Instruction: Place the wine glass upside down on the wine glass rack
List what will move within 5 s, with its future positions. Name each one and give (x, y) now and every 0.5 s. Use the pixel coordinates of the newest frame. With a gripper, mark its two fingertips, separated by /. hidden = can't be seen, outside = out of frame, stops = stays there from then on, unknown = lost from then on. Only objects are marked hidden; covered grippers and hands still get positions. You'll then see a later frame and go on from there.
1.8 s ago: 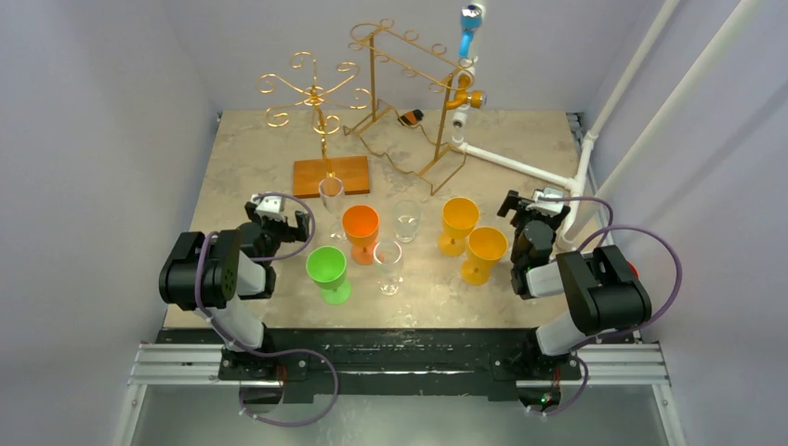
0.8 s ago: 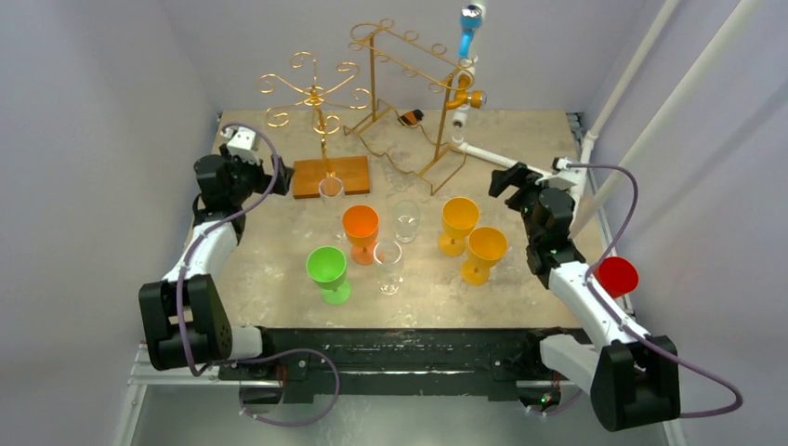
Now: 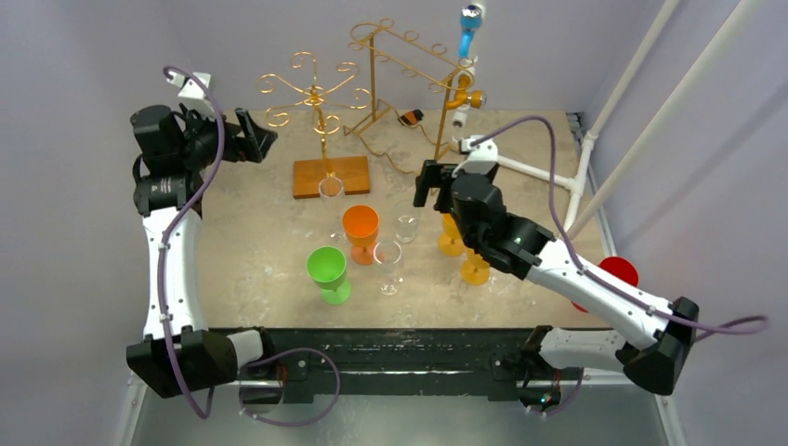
gold tree rack with wooden base: (323, 131) (323, 129) (323, 127) (323, 127) (323, 127) (323, 127) (323, 127) (322, 127) (334, 129) (341, 129) (342, 130)
robot's left gripper: (239, 127)/(275, 133) (264, 120)/(287, 120) (279, 117)/(281, 117) (261, 113)/(281, 110) (238, 110)/(264, 109) (235, 112)/(261, 113) (238, 120)/(261, 121) (236, 120)/(259, 121) (234, 119)/(257, 120) (240, 108)/(276, 109) (254, 104)/(286, 104)
robot's right gripper: (418, 177)/(459, 177) (375, 168)/(414, 161) (343, 143)/(382, 134) (330, 125)/(366, 121) (314, 130)/(339, 132) (312, 135)/(333, 140) (314, 110)/(333, 116) (315, 118)/(319, 120) (339, 120)/(342, 122) (346, 128)/(348, 131) (343, 130)/(349, 137)

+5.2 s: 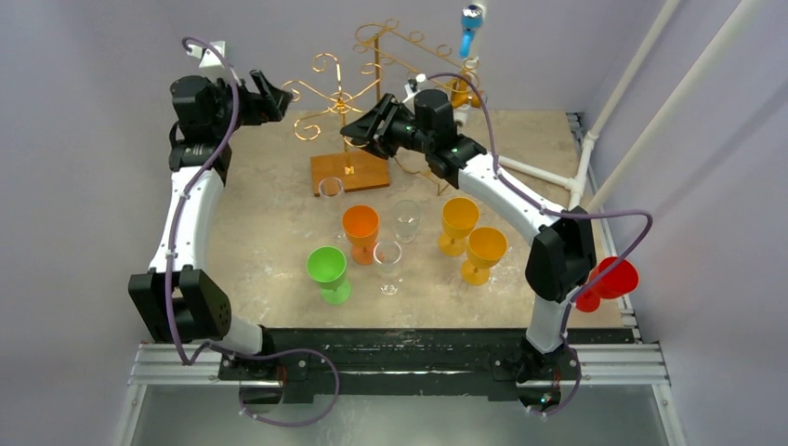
gold tree rack with wooden base: (343, 131) (343, 133) (342, 141) (336, 141) (327, 127) (331, 134) (327, 130) (327, 129) (327, 129) (330, 131) (335, 131)
robot's left gripper: (261, 96)/(290, 95) (284, 88)/(289, 87) (278, 109)/(280, 108) (268, 116)/(273, 114) (244, 123)/(272, 106) (239, 113)/(272, 100) (250, 131)/(280, 122) (251, 129)/(282, 122) (246, 124)/(278, 118) (230, 87)/(265, 81) (265, 93)/(286, 85)
robot's right gripper: (343, 131)/(353, 142) (356, 129)/(366, 136) (360, 114)/(369, 120) (351, 97)/(365, 105) (367, 78)/(395, 86) (355, 112)/(386, 116) (341, 124)/(367, 130) (342, 109)/(360, 118) (345, 113)/(351, 117) (352, 113)/(358, 117) (363, 112)/(368, 116)

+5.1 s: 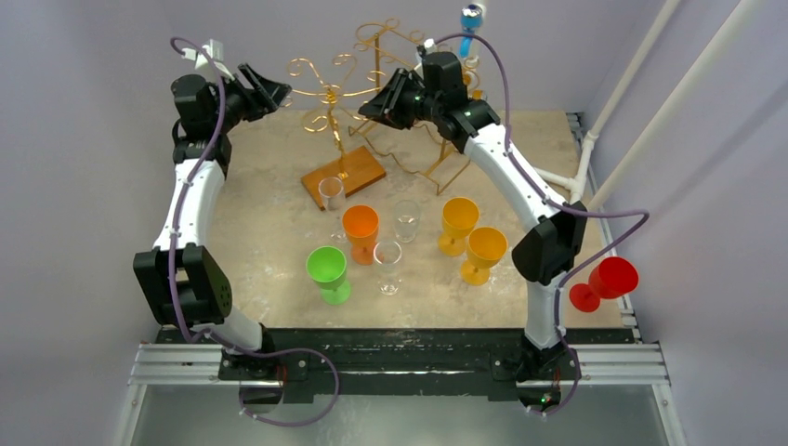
clear champagne flute: (334, 208) (334, 208) (334, 208) (334, 208) (334, 208) (334, 208) (334, 208) (334, 208) (334, 208) (333, 206) (332, 190)
robot's left gripper: (271, 93)/(288, 87) (280, 100)/(285, 98) (276, 105)/(282, 103) (262, 114)/(264, 113) (257, 125)/(276, 118) (257, 126)/(277, 119) (235, 140)/(271, 128) (208, 145)/(246, 133) (201, 149)/(240, 136) (207, 150)/(245, 140) (234, 162)/(268, 159)
robot's right gripper: (364, 110)/(369, 114) (369, 107)/(390, 119) (375, 104)/(391, 112) (367, 106)/(385, 113) (370, 111)/(391, 117) (359, 152)/(384, 151) (316, 206)/(341, 192) (298, 189)/(318, 175) (307, 199)/(324, 187) (322, 188)/(322, 188) (323, 170)/(324, 169)

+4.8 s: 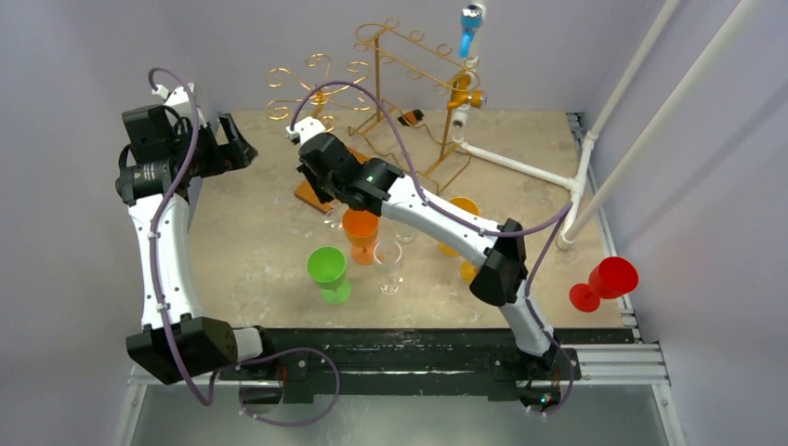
clear champagne flute: (332, 201) (326, 179) (315, 164) (309, 166) (303, 151) (289, 104) (290, 125) (294, 142) (297, 148) (331, 121) (346, 119)
robot's left gripper: (220, 158)/(255, 151) (255, 177)/(283, 181) (279, 182)/(299, 194) (286, 178)/(288, 178) (261, 143)/(263, 144) (222, 91)/(226, 93) (237, 89)/(240, 92) (251, 99)/(254, 103) (256, 102)/(259, 106) (234, 68)/(275, 119) (225, 106)/(266, 123)
robot's right gripper: (319, 183)/(320, 182) (342, 126)/(343, 125) (328, 138)/(329, 137) (322, 158)/(323, 158) (312, 185)/(338, 170) (336, 204)/(372, 182) (333, 155)/(376, 124) (314, 187)/(348, 154) (309, 186)/(326, 164) (341, 156)/(361, 143) (347, 156)/(367, 144)

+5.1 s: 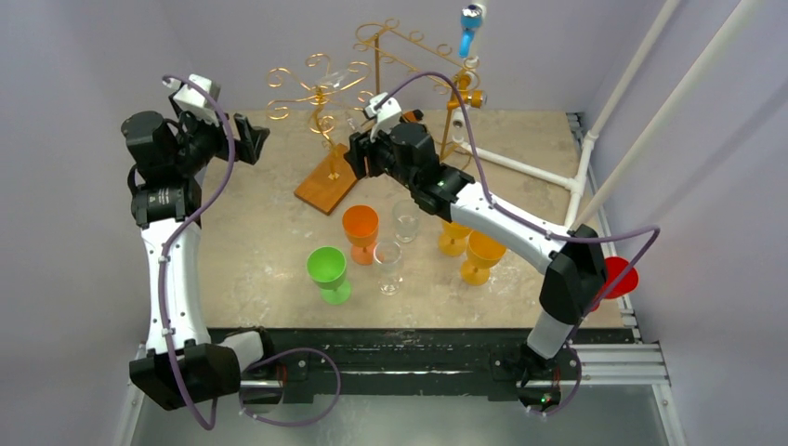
clear champagne flute: (350, 118) (342, 130) (334, 142) (328, 149) stops
robot's left gripper: (227, 115)/(267, 129) (229, 118)/(269, 129) (229, 118)/(269, 129) (226, 118)/(267, 128) (225, 118)/(266, 128) (224, 118)/(265, 127) (223, 116)/(264, 127) (224, 116)/(265, 126) (241, 118)/(278, 133) (249, 100)/(265, 103) (250, 97)/(261, 98)
robot's right gripper: (348, 153)/(368, 142) (340, 160)/(359, 148) (333, 169)/(349, 156) (332, 176)/(346, 161) (335, 184)/(349, 168) (334, 177)/(349, 163) (327, 185)/(351, 164) (339, 170)/(367, 148) (353, 171)/(385, 152) (370, 186)/(398, 172) (372, 187)/(399, 174)

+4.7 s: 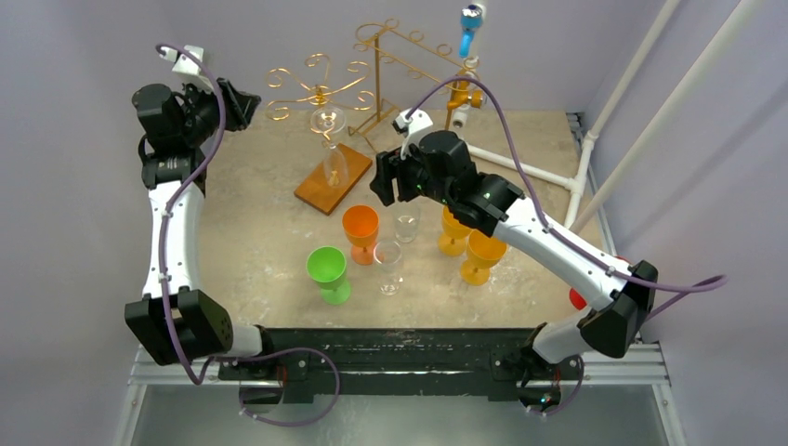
robot's left gripper: (245, 94)/(258, 97) (252, 102)/(268, 104) (252, 116)/(273, 118) (264, 109)/(284, 129) (290, 112)/(295, 121) (295, 114)/(299, 122) (293, 108)/(294, 111) (289, 104)/(290, 106) (279, 83)/(293, 106) (275, 115)/(285, 133) (277, 118)/(279, 122)
robot's right gripper: (372, 184)/(396, 172) (376, 178)/(405, 167) (360, 104)/(388, 100) (368, 99)/(390, 101) (363, 95)/(378, 98) (363, 96)/(373, 98) (370, 97)/(370, 97) (359, 101)/(360, 101) stops

